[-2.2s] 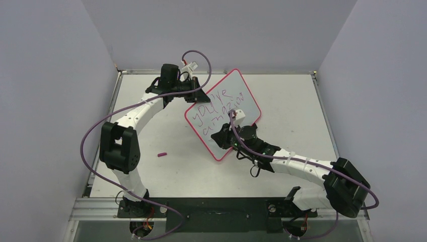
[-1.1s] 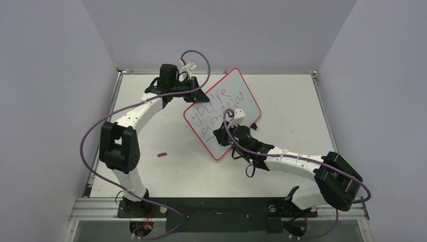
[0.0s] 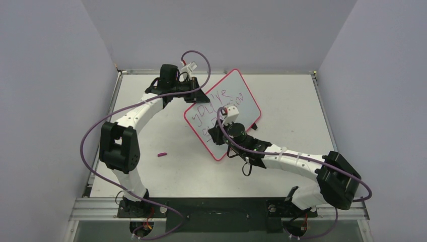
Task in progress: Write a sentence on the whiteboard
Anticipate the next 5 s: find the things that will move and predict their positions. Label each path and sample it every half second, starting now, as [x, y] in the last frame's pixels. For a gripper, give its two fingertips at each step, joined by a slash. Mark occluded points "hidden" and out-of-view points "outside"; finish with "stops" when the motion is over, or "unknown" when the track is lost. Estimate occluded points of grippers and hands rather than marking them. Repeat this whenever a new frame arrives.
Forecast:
robot's right gripper: [209, 130]/[211, 130] [213, 138]/[214, 137] [218, 143]/[219, 142] [217, 135]/[219, 134] [218, 133]/[220, 132] [217, 129]/[219, 128] [217, 130]/[219, 130] [223, 139]/[224, 138] [220, 135]/[222, 135] [217, 129]/[219, 129] [219, 126]/[221, 125]

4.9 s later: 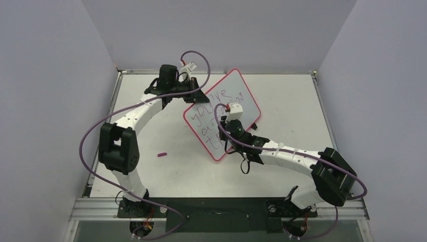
robot's right gripper: [219, 126]/[221, 125] [221, 123]/[223, 123] [224, 121]/[226, 120] [224, 126]/[226, 125] [226, 130]/[228, 130] [230, 126]/[232, 125] [227, 118]/[229, 117] [228, 122]/[230, 122] [231, 127]/[233, 127] [231, 123]/[233, 123] [234, 107]/[236, 107]

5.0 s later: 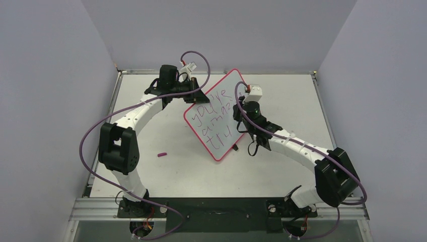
robot's right gripper: [234, 107]/[236, 107] [231, 108]/[233, 108] [234, 115]/[236, 115] [235, 120]/[237, 120] [238, 117]/[239, 117] [240, 112]/[242, 112] [239, 105]/[241, 106] [238, 105]/[240, 106] [240, 109]/[242, 109] [241, 103]/[242, 103] [241, 102]/[243, 102]

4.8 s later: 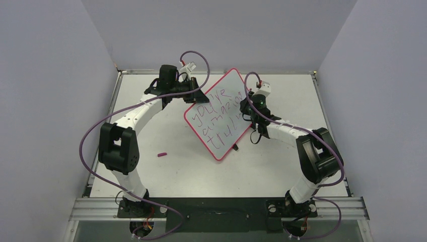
marker pen: [246, 103] [247, 104] [248, 112] [243, 113] [251, 112] [262, 110] [269, 108] stops
robot's left gripper: [208, 100]/[209, 100] [208, 100]/[209, 100] [208, 100]/[209, 100] [208, 100]/[209, 100] [208, 100]/[209, 100] [208, 101]/[210, 101] [208, 102]/[211, 102] [205, 103]/[211, 102] [203, 104]/[211, 103] [199, 103]/[208, 102] [185, 93]/[195, 91]
robot's right gripper: [241, 102]/[243, 103] [244, 103]/[245, 103] [244, 110]/[246, 111] [240, 111]/[242, 112] [246, 106]/[248, 107] [263, 103]/[265, 104] [265, 107]/[266, 108] stops

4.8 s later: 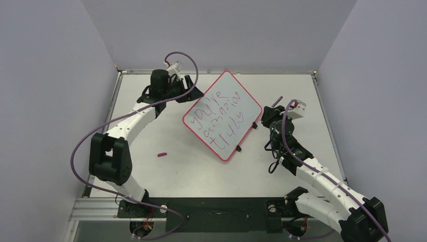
marker pen: [271, 109] [273, 108] [273, 110] [274, 112] [273, 115] [273, 116] stops
robot's left gripper: [194, 96]/[203, 94] [169, 93]/[180, 90] [149, 117]/[162, 112] [153, 140]/[164, 138] [161, 144]/[172, 145] [165, 141]/[175, 140] [159, 162]/[161, 161] [161, 158]/[163, 157] [162, 144]/[164, 143] [154, 150]/[162, 145] [151, 158]/[159, 154]
robot's right gripper: [266, 107]/[268, 108] [268, 107]/[269, 107] [268, 106]/[270, 107] [267, 110]/[269, 111] [268, 112]/[269, 113] [267, 114]/[269, 115] stops

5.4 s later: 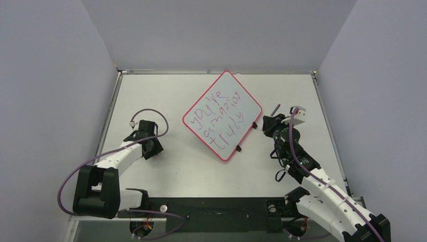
marker pen: [271, 118] [271, 118] [270, 118] [270, 117] [265, 109] [239, 103] [232, 101] [225, 99] stops
magenta marker cap: hidden [157, 150] [160, 150] [163, 150] [164, 136] [178, 130] [193, 128] [208, 126] [210, 125] stops
robot's left gripper: [152, 155]/[159, 151] [155, 150]/[159, 148] [157, 151]/[161, 149] [162, 149]/[164, 149] [163, 136]/[165, 135] [177, 128]/[179, 129] [204, 126]/[204, 127] [209, 124]/[210, 125] [210, 123]/[211, 124] stops
robot's right gripper: [265, 116]/[267, 117] [265, 117]/[267, 117] [264, 117]/[266, 118] [264, 117]/[266, 117] [258, 107]/[260, 108] [232, 103]/[233, 103] [217, 101]/[218, 101] [215, 100]/[216, 100] stops

